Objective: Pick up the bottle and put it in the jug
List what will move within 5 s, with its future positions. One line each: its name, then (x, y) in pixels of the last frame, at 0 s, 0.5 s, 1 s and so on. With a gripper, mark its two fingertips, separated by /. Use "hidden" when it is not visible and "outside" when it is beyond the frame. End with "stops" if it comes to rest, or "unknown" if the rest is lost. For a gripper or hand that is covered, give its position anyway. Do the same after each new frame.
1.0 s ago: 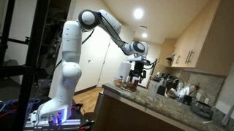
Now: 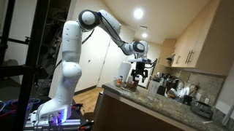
gripper: (143, 83)/(134, 82) (133, 79)/(124, 78) (123, 67)/(115, 67) (119, 71)/(112, 70) (121, 73)/(114, 72) (123, 74)/(117, 72) (123, 76)/(117, 74) (122, 78)/(116, 76) (123, 78)/(118, 76) (122, 78)/(119, 77) (122, 78)/(119, 77)

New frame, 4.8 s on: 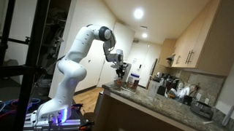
small bottle with orange label: (120, 81) (125, 76) (130, 71) (140, 66) (150, 62) (153, 63) (154, 71) (155, 74) (155, 76) (154, 81) (152, 90)
gripper: (122, 78)/(119, 77) (122, 79)/(120, 78) (132, 69)/(129, 68) (134, 65)/(132, 64) (152, 59)/(149, 59) (154, 60)/(152, 59) (155, 68)/(153, 67) (155, 71)/(154, 70) (155, 74)/(155, 73) (155, 76)/(155, 76) (155, 77)/(155, 76)

